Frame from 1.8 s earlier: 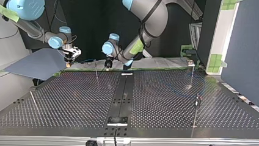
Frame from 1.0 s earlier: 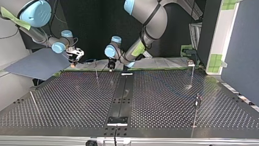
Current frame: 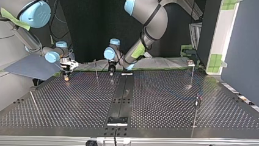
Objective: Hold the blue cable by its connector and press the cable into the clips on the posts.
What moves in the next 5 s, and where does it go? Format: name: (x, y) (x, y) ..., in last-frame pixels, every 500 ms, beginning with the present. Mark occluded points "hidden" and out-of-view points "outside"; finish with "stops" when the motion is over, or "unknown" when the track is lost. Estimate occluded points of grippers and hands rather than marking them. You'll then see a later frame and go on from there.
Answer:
blue cable: (147, 77) (147, 77) (147, 72) (147, 69) (147, 66) stops
robot's left gripper: (112, 75) (112, 75) (110, 71) (102, 68) (101, 63) (99, 61) (101, 59) (97, 60) (97, 59) (97, 58) (91, 55)

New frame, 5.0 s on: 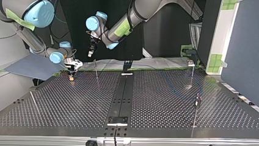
robot's left gripper: (91, 55) (95, 62) (106, 66) (109, 63) (113, 59) (115, 58) (119, 53) (124, 45) (131, 37) (134, 34) (134, 34)
robot's right gripper: (74, 77) (75, 77) (76, 77) (77, 77) (77, 77) (77, 76) (78, 73) (78, 74) stops

